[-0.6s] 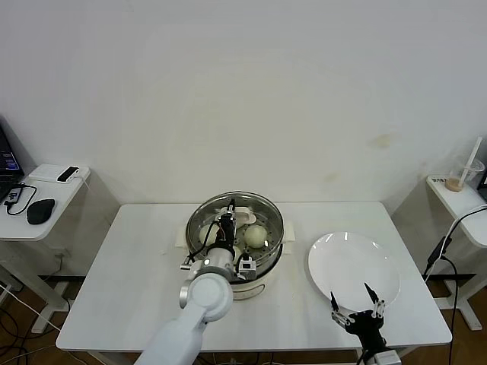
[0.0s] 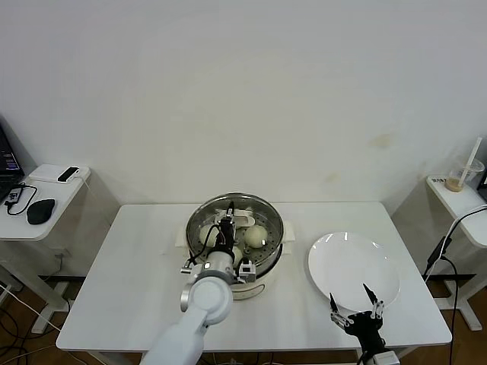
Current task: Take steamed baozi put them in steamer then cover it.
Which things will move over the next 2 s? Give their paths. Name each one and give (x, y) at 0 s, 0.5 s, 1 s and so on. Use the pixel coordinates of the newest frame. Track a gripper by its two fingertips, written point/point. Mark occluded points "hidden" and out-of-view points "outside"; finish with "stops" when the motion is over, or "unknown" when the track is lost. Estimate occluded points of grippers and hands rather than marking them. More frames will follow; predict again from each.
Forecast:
robot's left gripper: (234, 205)/(234, 207) (235, 208)/(235, 210) (231, 202)/(233, 217) (223, 216)/(237, 239) (164, 245)/(198, 257)

